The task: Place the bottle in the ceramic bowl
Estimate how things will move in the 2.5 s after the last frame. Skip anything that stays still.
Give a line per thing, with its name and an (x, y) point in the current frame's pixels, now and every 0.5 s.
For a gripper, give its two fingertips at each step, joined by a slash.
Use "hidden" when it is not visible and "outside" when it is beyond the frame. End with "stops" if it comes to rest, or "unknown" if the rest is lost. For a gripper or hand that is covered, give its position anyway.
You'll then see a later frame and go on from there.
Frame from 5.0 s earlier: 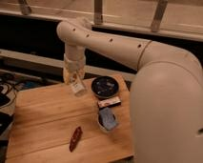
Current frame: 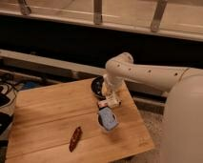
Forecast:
small clear bottle with white label: (112, 99) (110, 93) (108, 88) (106, 84) (105, 84) (103, 83)
robot's right gripper: (108, 93)/(110, 92) (105, 84)/(107, 83) (102, 78)/(104, 78) (99, 80)/(109, 78) (95, 81)/(112, 78) (93, 75)/(102, 74)

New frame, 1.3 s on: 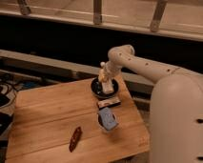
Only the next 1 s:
robot's right gripper: (101, 81)/(108, 80) (95, 80)/(112, 78) (94, 77)/(105, 76)

